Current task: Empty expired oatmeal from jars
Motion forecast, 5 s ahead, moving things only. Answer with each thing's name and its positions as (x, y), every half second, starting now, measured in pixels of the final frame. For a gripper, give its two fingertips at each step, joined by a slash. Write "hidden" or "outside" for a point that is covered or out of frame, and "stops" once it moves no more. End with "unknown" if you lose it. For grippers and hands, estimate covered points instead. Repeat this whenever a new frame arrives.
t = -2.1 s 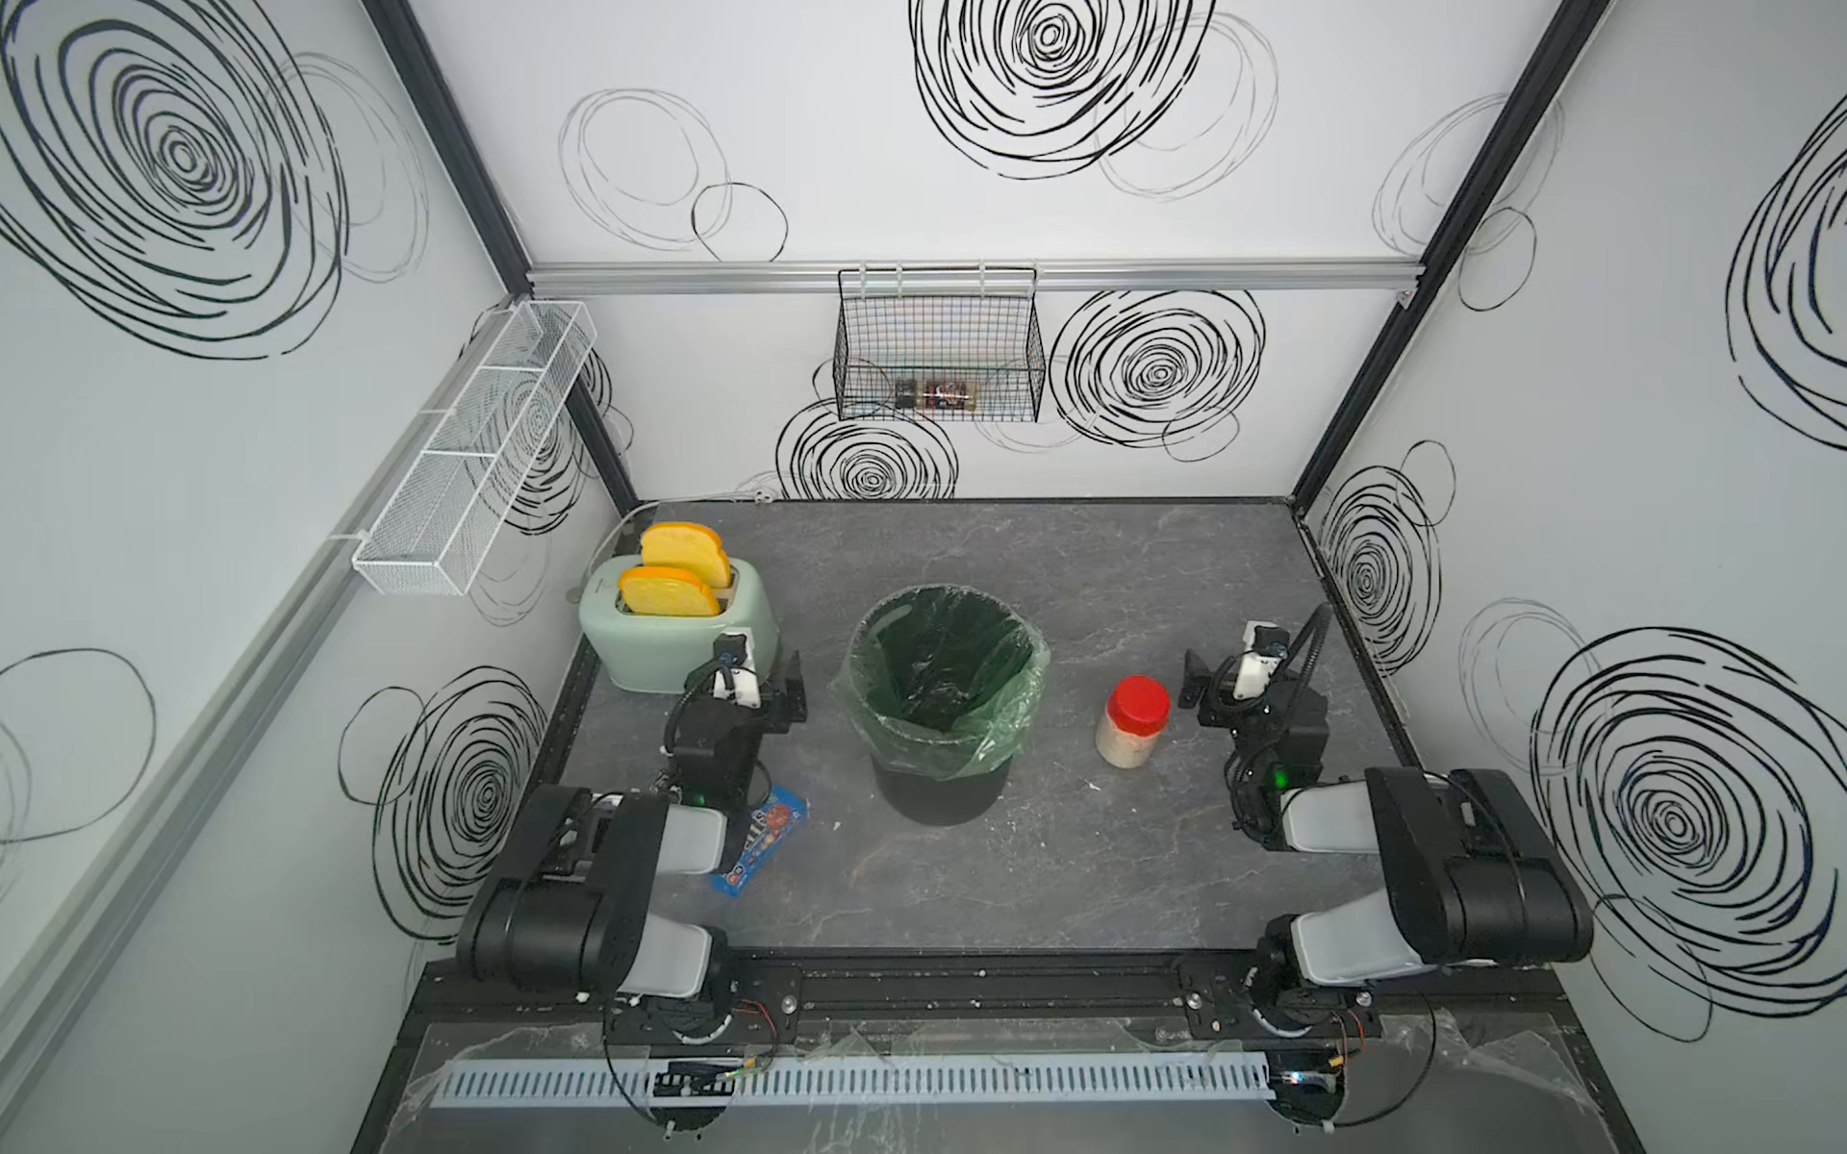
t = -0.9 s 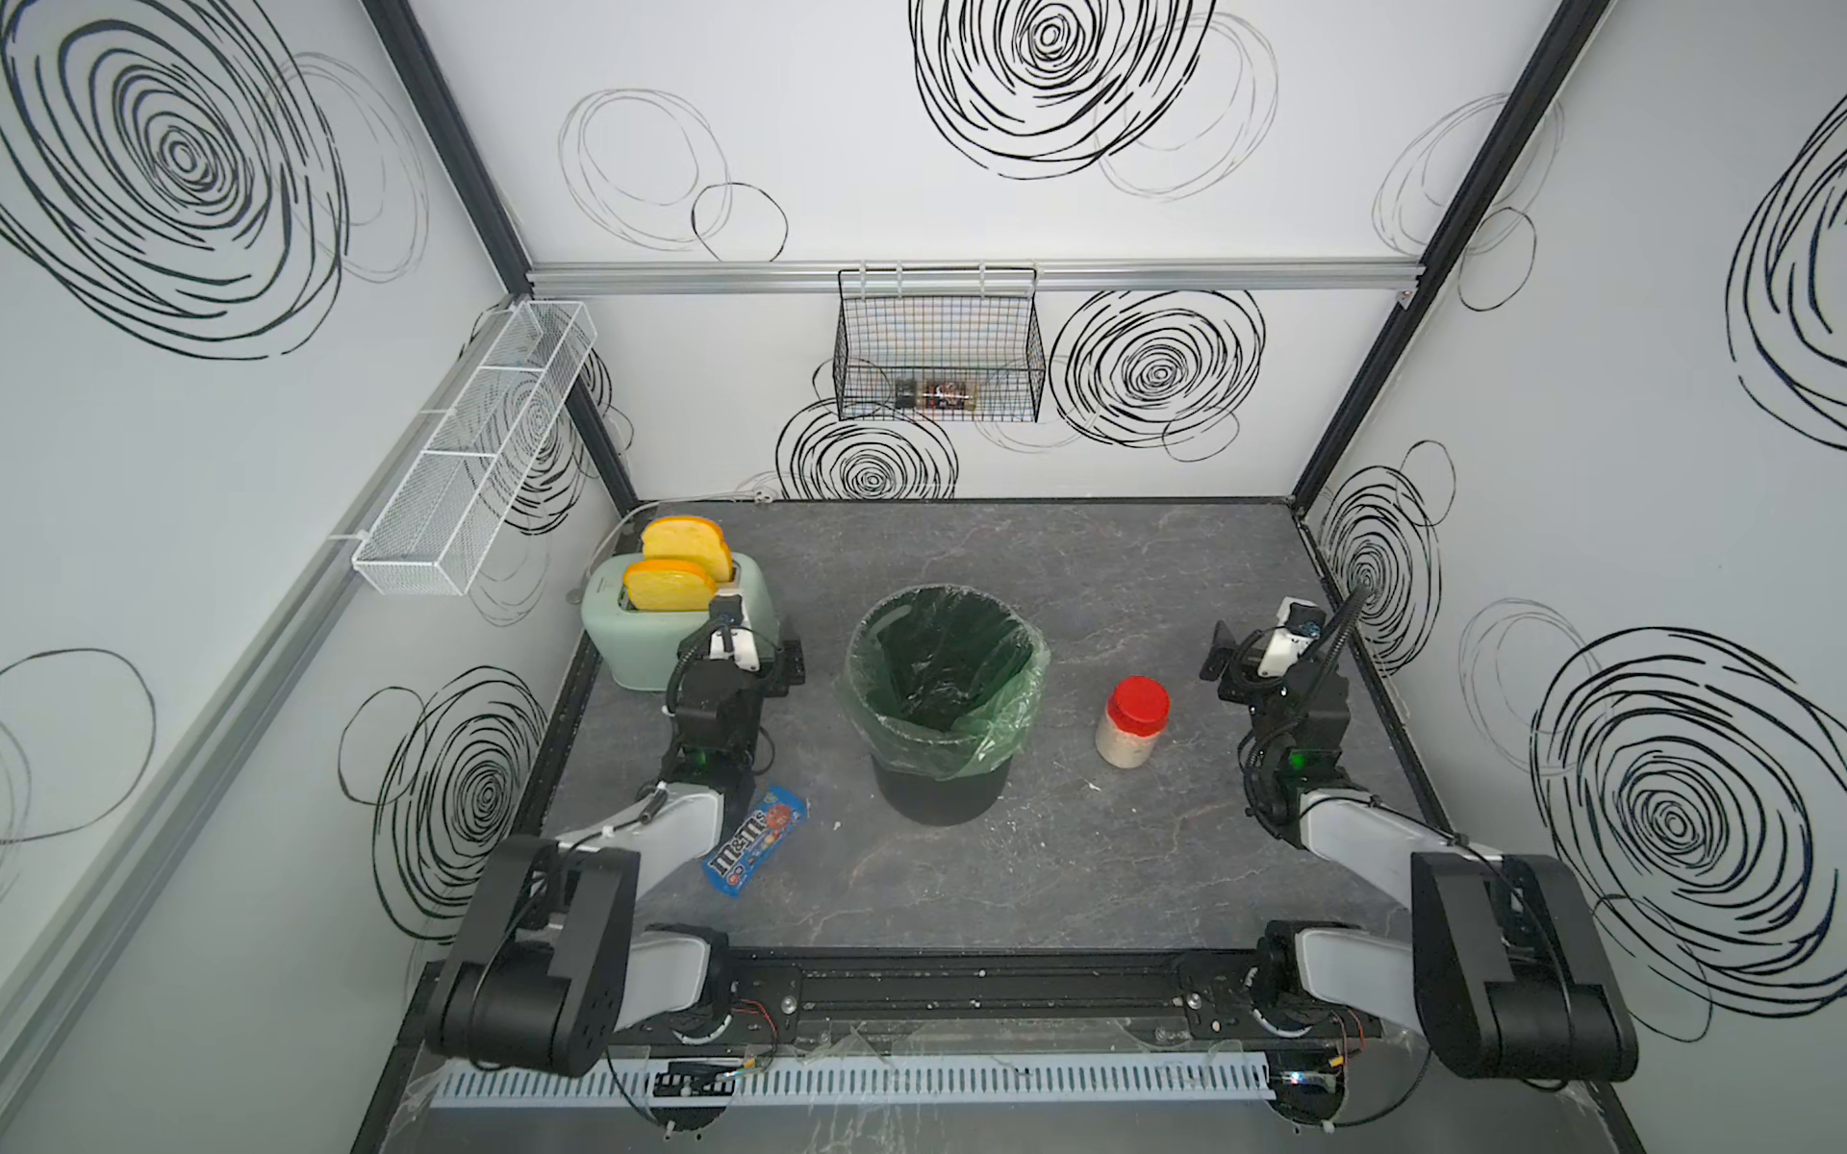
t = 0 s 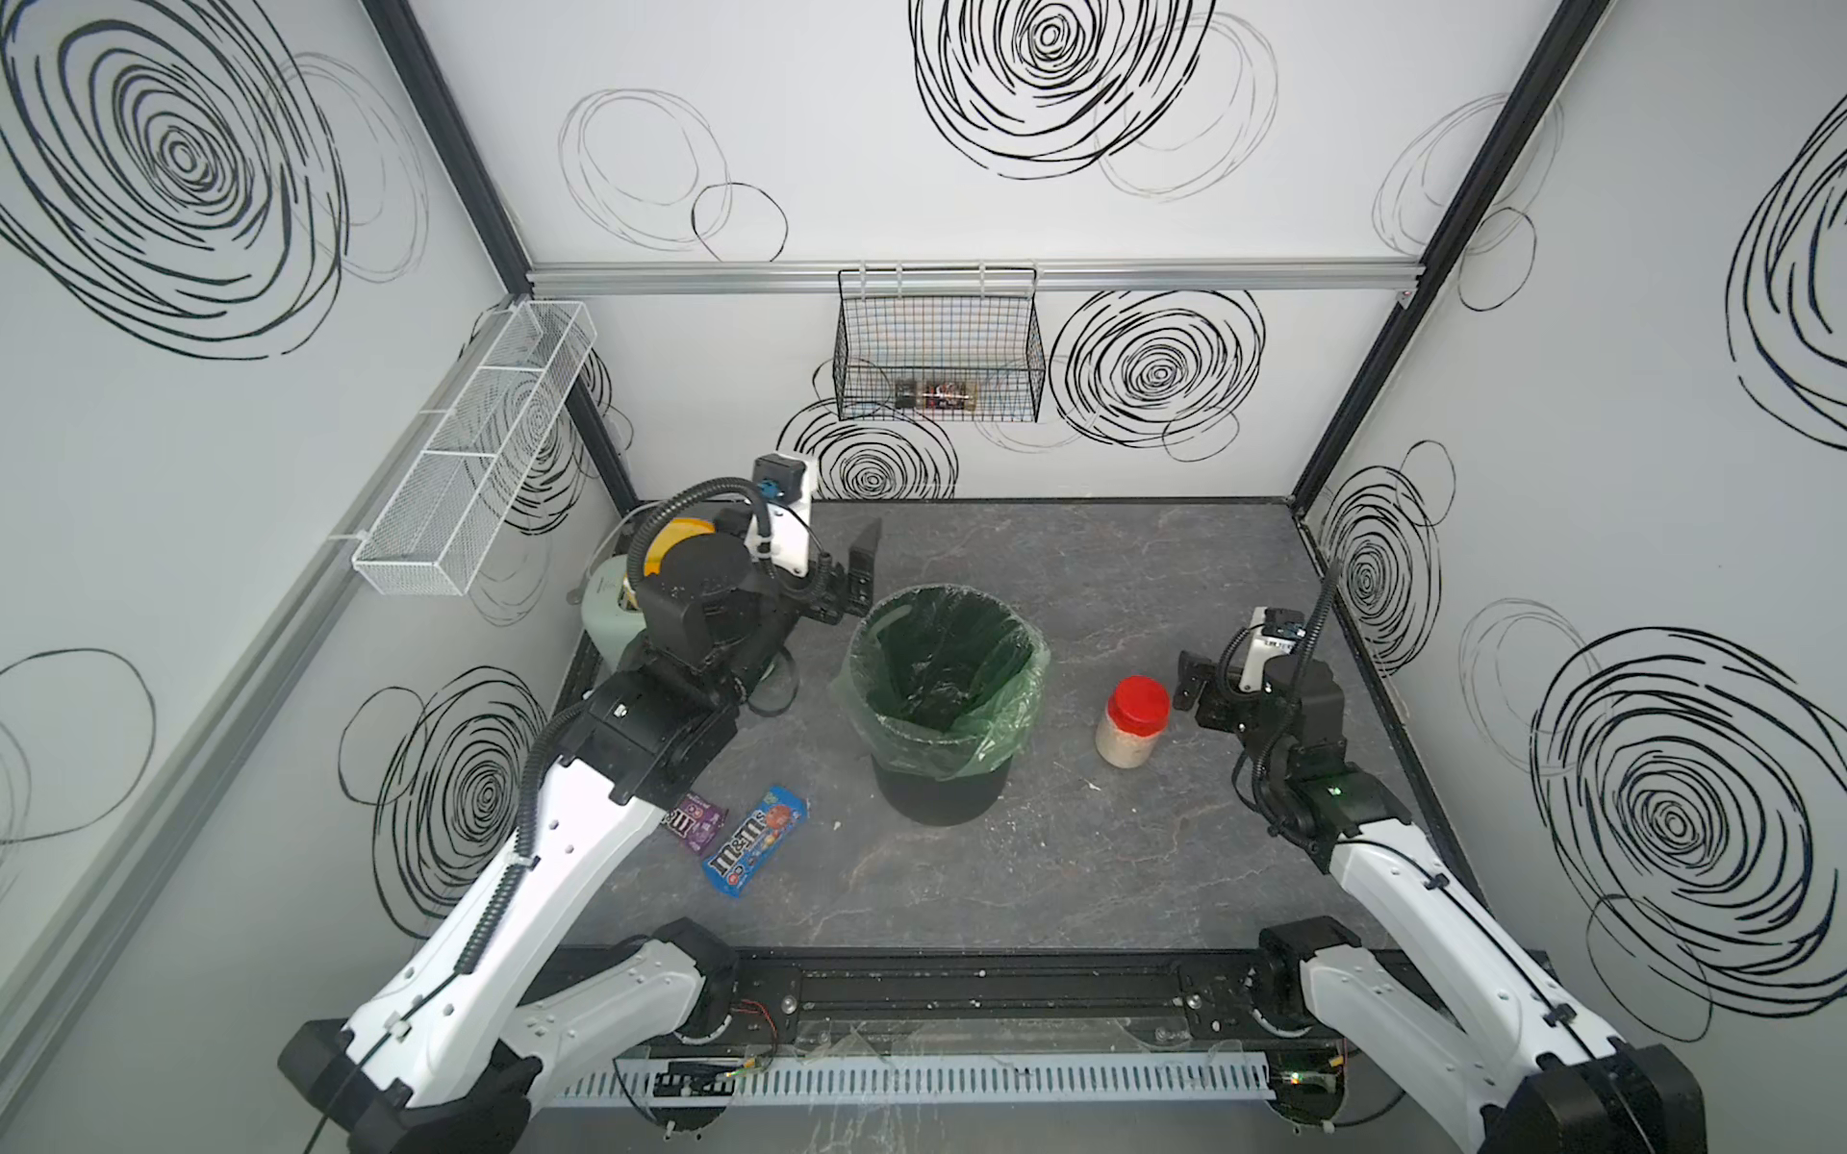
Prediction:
black bin with green liner: (947, 701) (947, 701) (947, 701) (947, 701) (947, 701) (947, 701) (944, 697) (938, 687) (932, 661) (926, 635) (926, 635)
robot's left gripper: (792, 498)/(881, 526) (1042, 604)/(1120, 673) (1124, 665)/(1205, 734) (1097, 638)/(1176, 691) (1098, 645)/(1176, 692) (1095, 681)/(1178, 737) (983, 818)/(1055, 868) (936, 783)/(1006, 823) (936, 740)/(1002, 776) (948, 725)/(1008, 768) (1036, 772)/(1097, 836)
robot's right gripper: (1182, 654)/(1256, 670) (1155, 677)/(1225, 683) (1139, 709)/(1206, 713) (1125, 704)/(1190, 708) (1138, 688)/(1210, 691) (1152, 684)/(1223, 690) (1156, 660)/(1226, 667) (1155, 655)/(1226, 660) (1152, 658)/(1223, 662) (1137, 674)/(1208, 672) (1114, 688)/(1185, 674)

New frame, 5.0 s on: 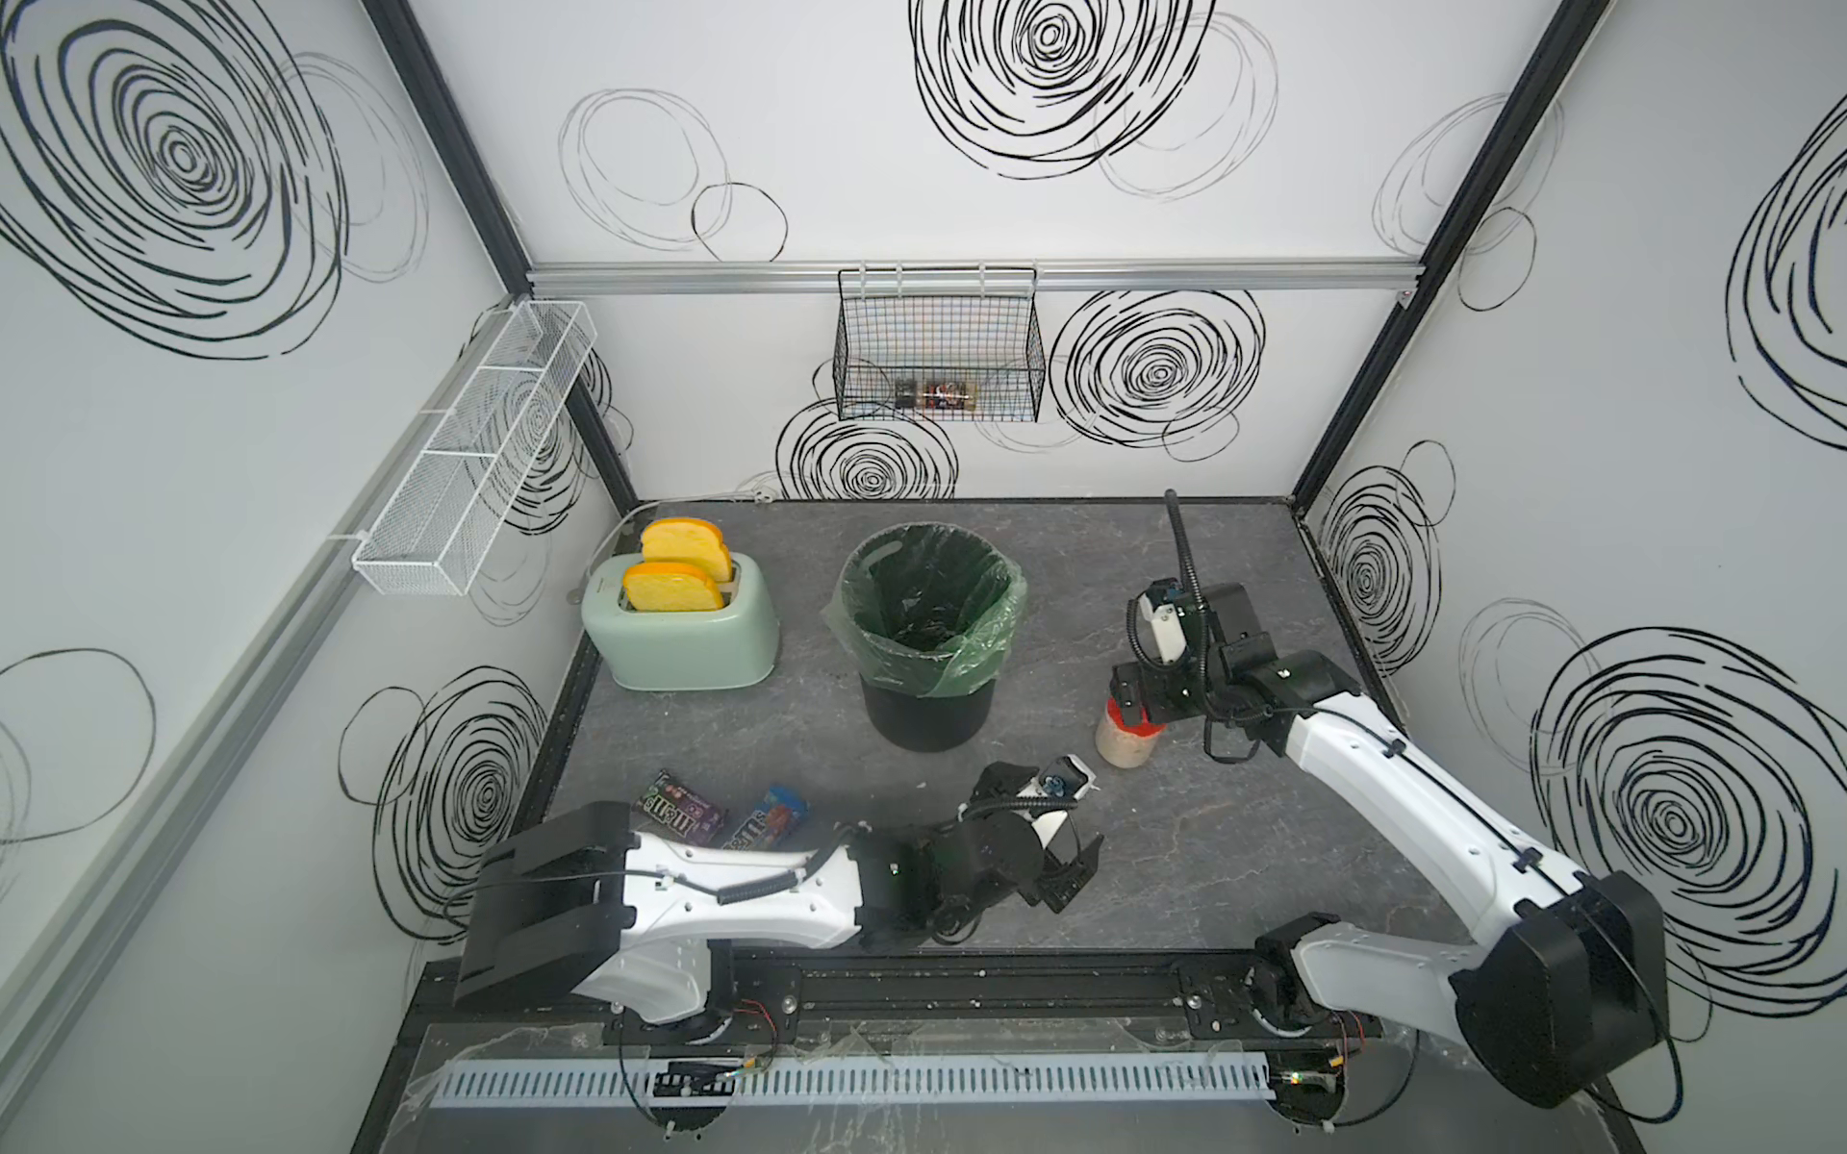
oatmeal jar with red lid: (1134, 721) (1134, 721) (1134, 721) (1134, 721) (1135, 721) (1137, 721) (1137, 720) (1137, 719) (1130, 717) (1120, 726) (1101, 750)
robot's left gripper: (1036, 772)/(1097, 836) (1076, 780)/(1128, 850) (1116, 749)/(1172, 808) (1103, 737)/(1162, 784) (1103, 727)/(1162, 768) (1104, 710)/(1162, 747) (1105, 707)/(1164, 746) (1109, 703)/(1166, 741) (1113, 700)/(1159, 731) (1106, 712)/(1149, 746) (1091, 737)/(1127, 784)

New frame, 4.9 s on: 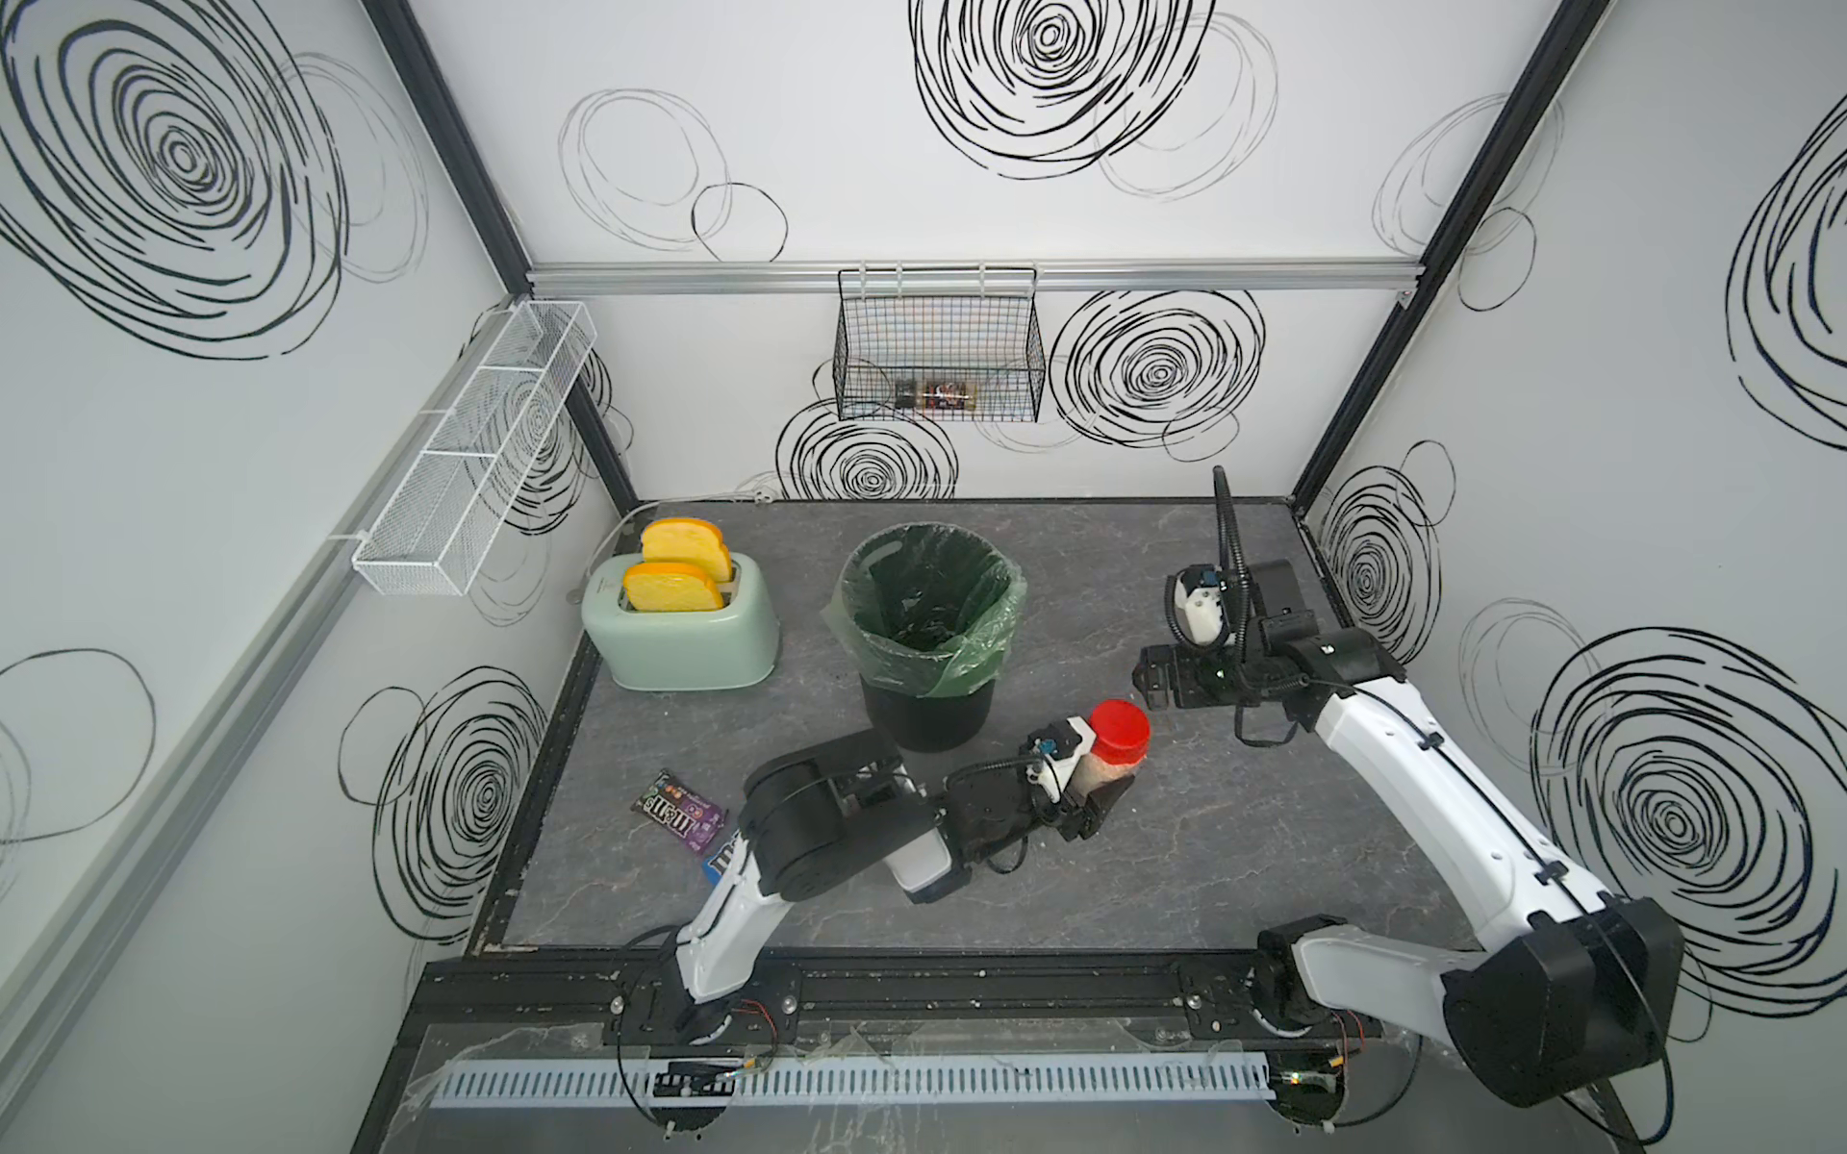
oatmeal jar with red lid: (1108, 747) (1072, 762) (1036, 776) (1013, 765) (1001, 773) (1001, 780) stops
robot's left gripper: (1095, 735)/(1133, 779) (1060, 747)/(1093, 803) (1022, 754)/(1057, 811) (999, 741)/(1035, 797) (998, 746)/(1032, 803) (1002, 751)/(1035, 810) (1000, 751)/(1031, 810) (1004, 768)/(1025, 831) stops
robot's right gripper: (1134, 679)/(1206, 672) (1093, 678)/(1159, 643) (1065, 728)/(1114, 666) (1035, 789)/(1066, 713) (1018, 789)/(1046, 722) (1014, 788)/(1036, 728) (1015, 786)/(1034, 730) (1031, 806)/(1038, 746) stops

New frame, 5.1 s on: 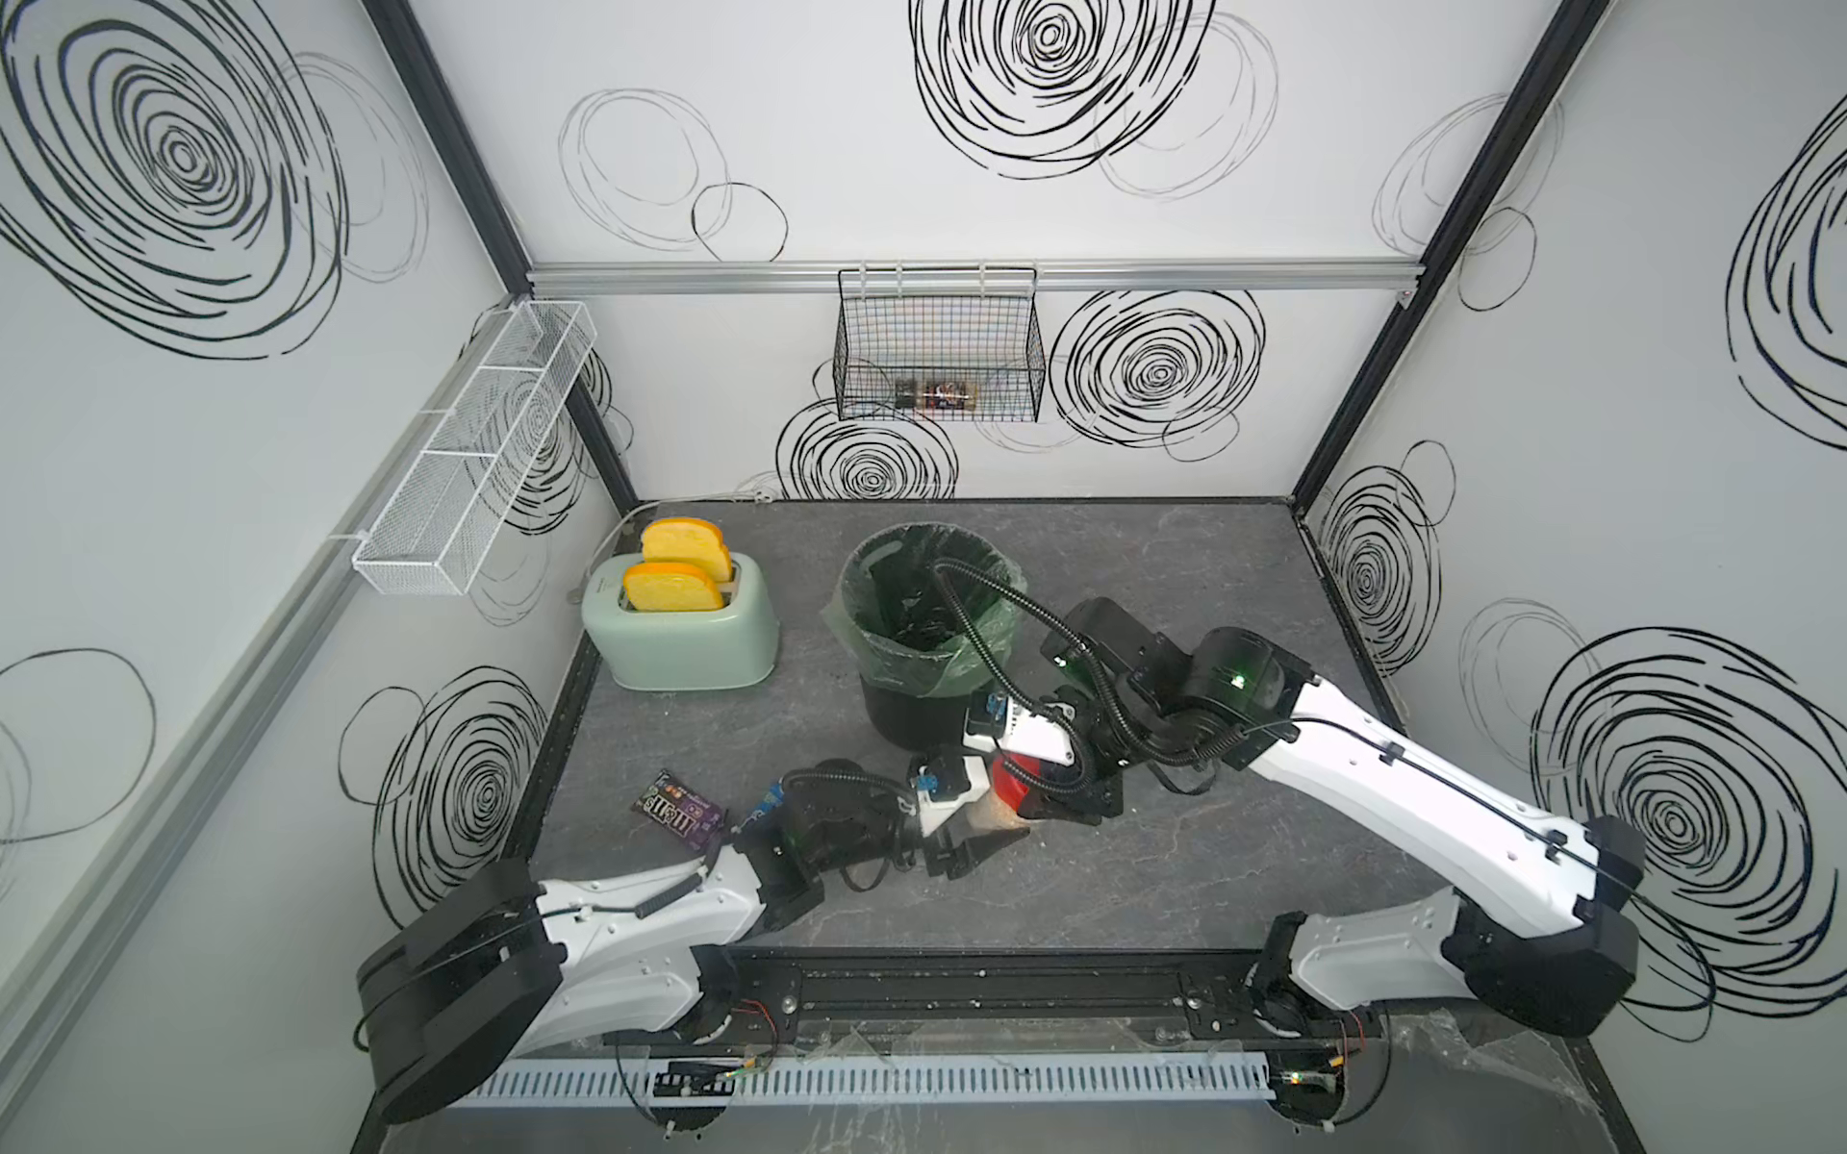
robot's left gripper: (1009, 768)/(1029, 834) (1020, 778)/(1036, 843) (1040, 767)/(1061, 853) (1043, 753)/(1068, 842) (1042, 745)/(1069, 834) (1044, 753)/(1064, 820) (1036, 753)/(1059, 819) (1025, 759)/(1052, 822) (997, 745)/(1034, 800) stops
robot's right gripper: (1026, 808)/(1029, 751) (1037, 821)/(1035, 760) (1046, 816)/(1048, 756) (1047, 803)/(1052, 745) (1045, 797)/(1051, 738) (1045, 800)/(1051, 740) (1040, 803)/(1049, 730) (1018, 773)/(1044, 682) (991, 746)/(1047, 681) (1002, 750)/(1064, 706) (1006, 764)/(1057, 732)

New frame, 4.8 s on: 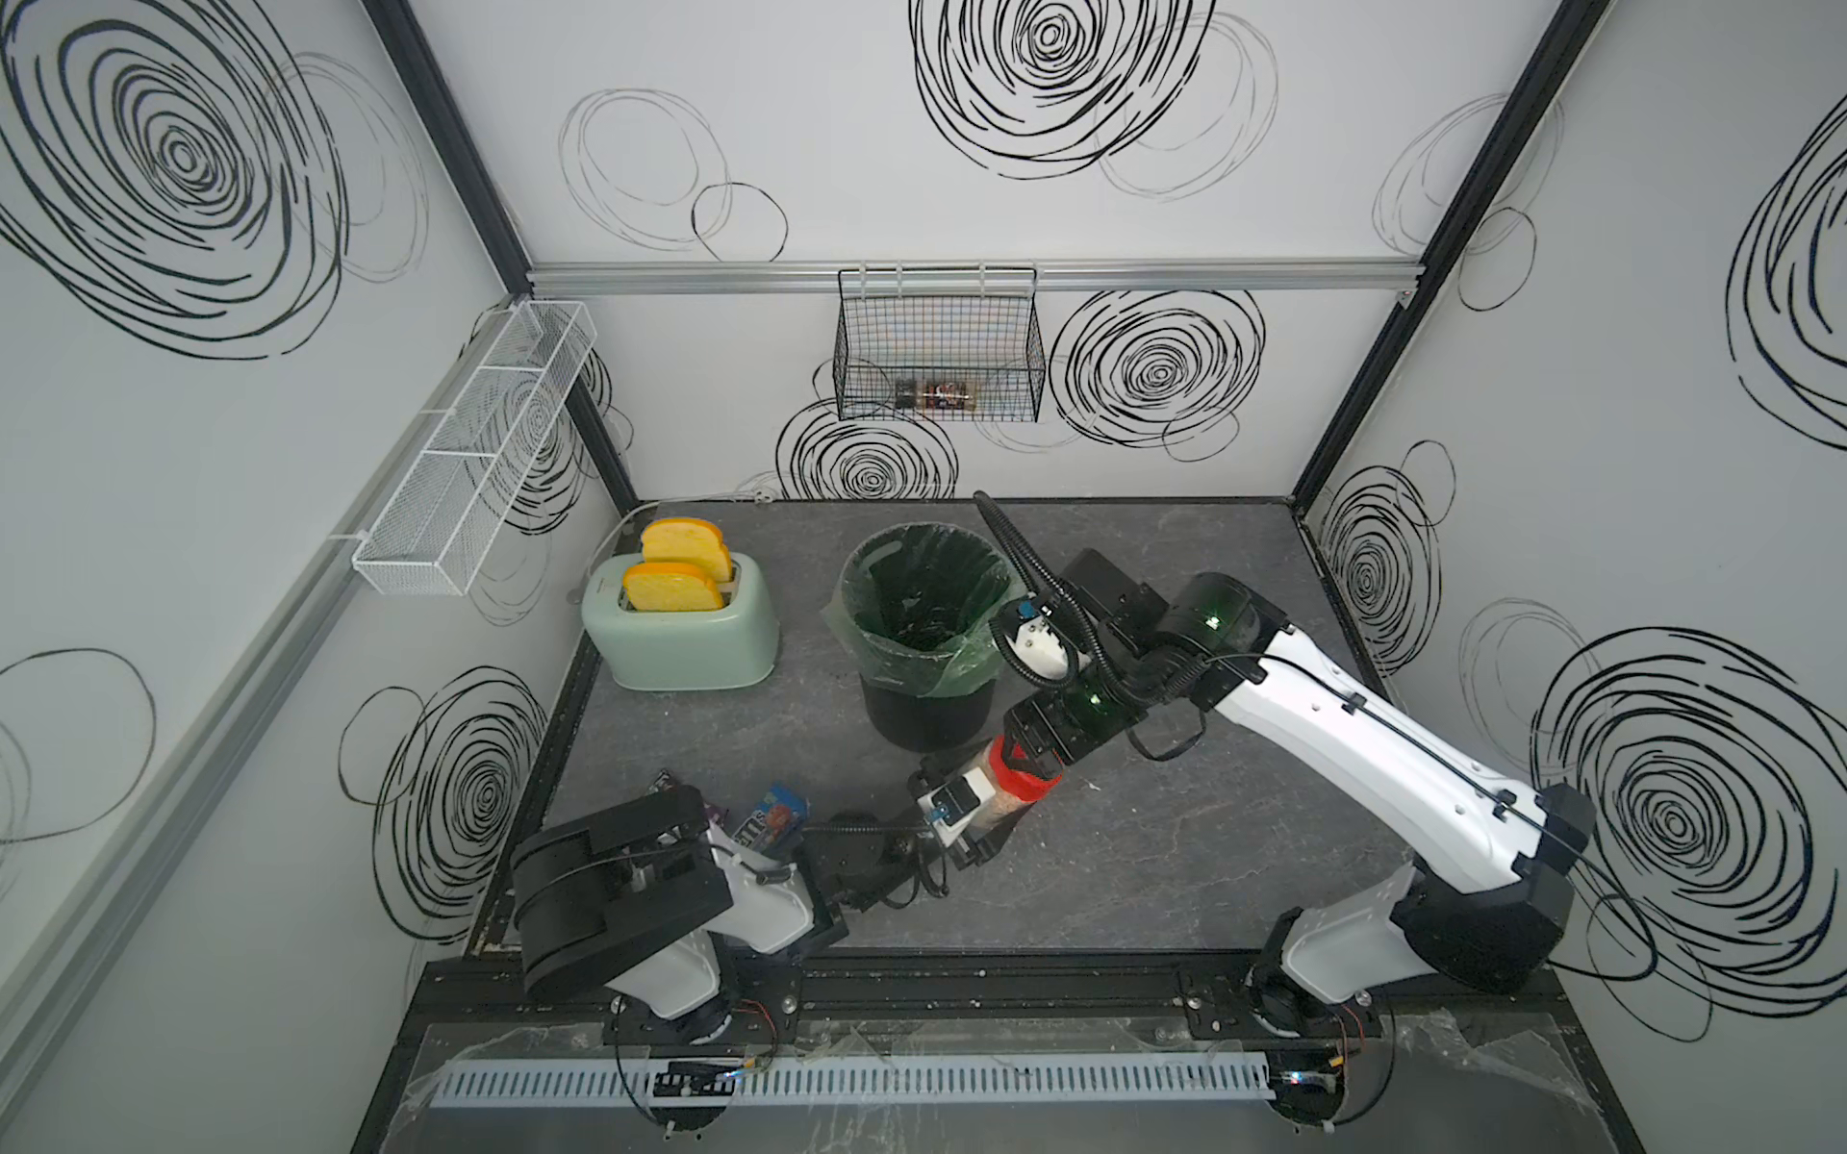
robot's right gripper: (1007, 760)/(1060, 727) (1006, 771)/(1057, 739) (1003, 765)/(1043, 740) (1003, 764)/(1036, 729) (1028, 785)/(1040, 726) (1035, 785)/(1060, 697) (1020, 743)/(1071, 672) (1002, 705)/(1077, 679) (1007, 736)/(1084, 723) (1014, 738)/(1064, 729) (1015, 746)/(1052, 714)

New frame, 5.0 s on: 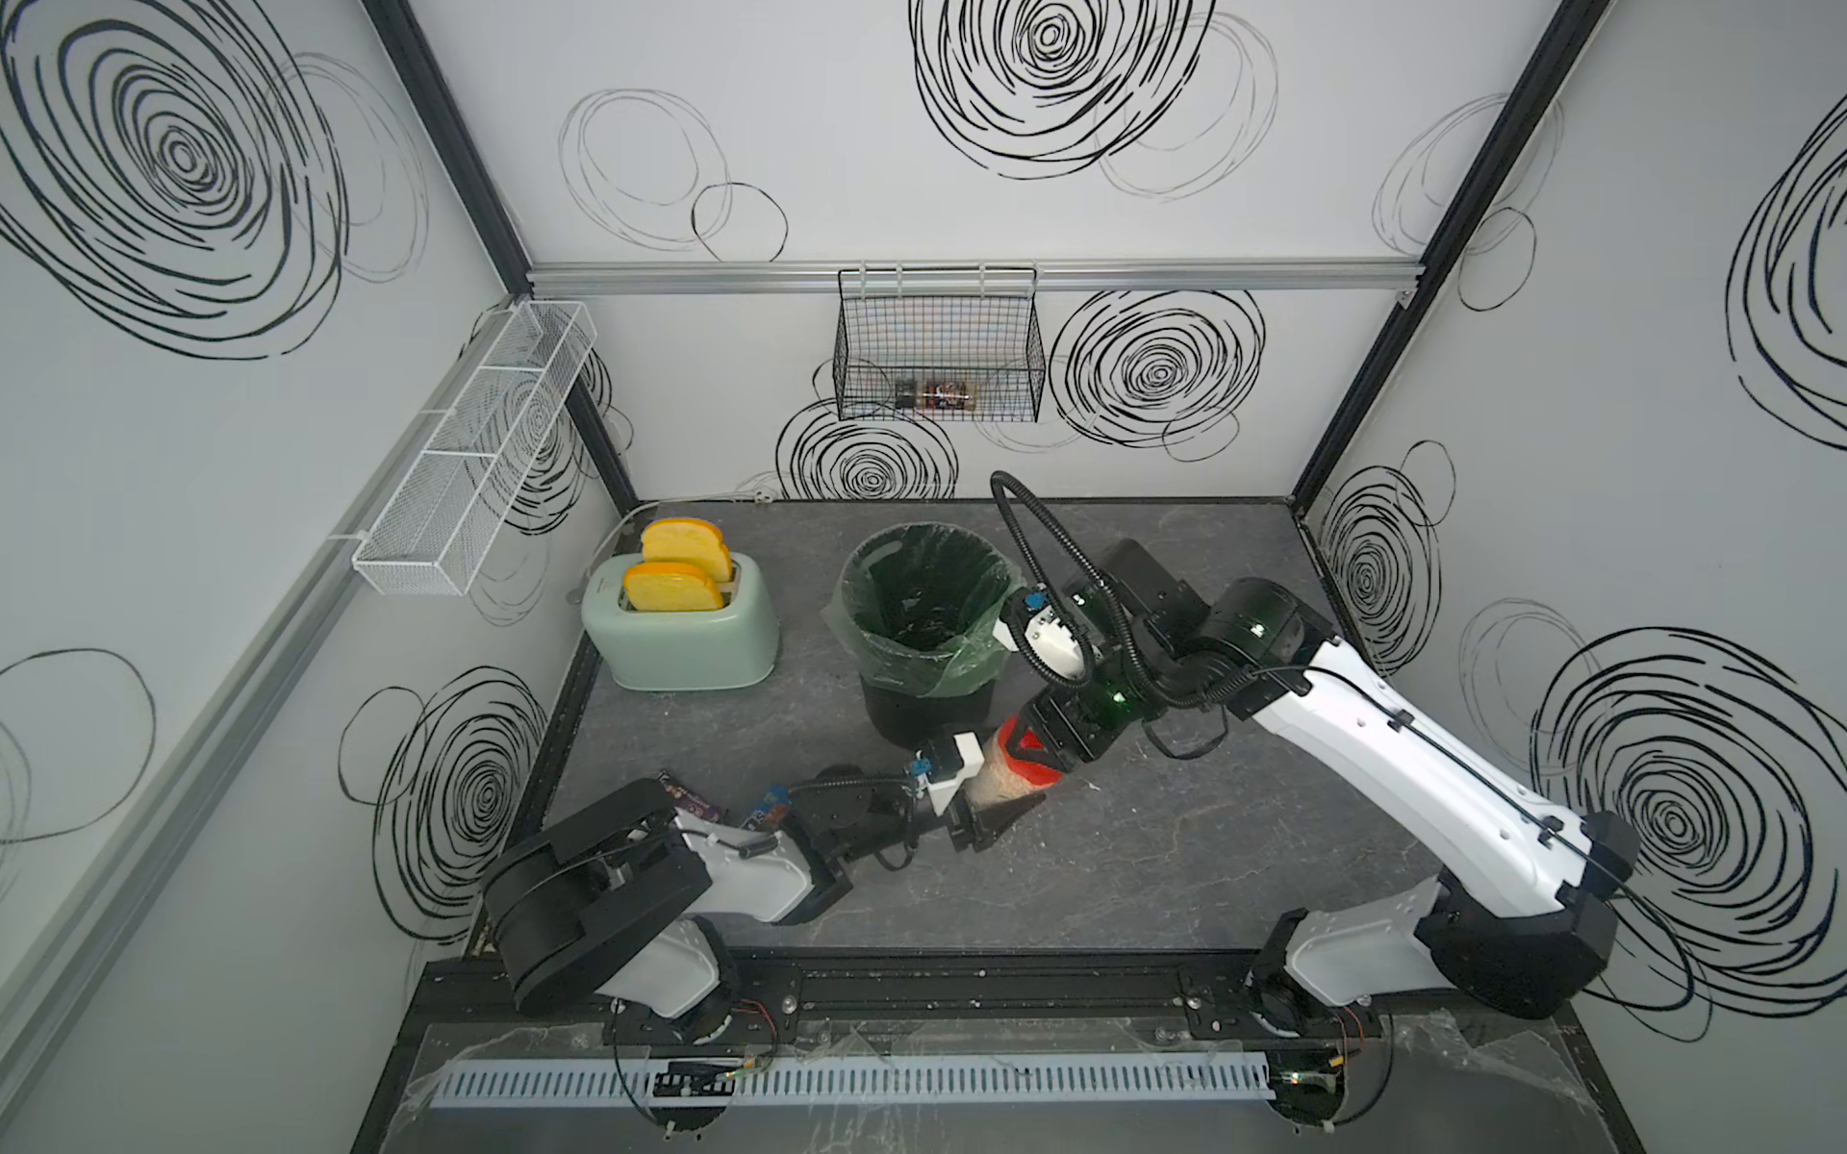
robot's right gripper: (1016, 747)/(1051, 713) (1030, 773)/(1045, 717) (1040, 768)/(1050, 708) (1036, 780)/(1056, 690) (1050, 709)/(1091, 625) (1002, 685)/(1069, 677) (1033, 704)/(1108, 717) (1028, 695)/(1096, 722) (1020, 699)/(1077, 723) (1025, 707)/(1066, 722) (1012, 690)/(1054, 691)

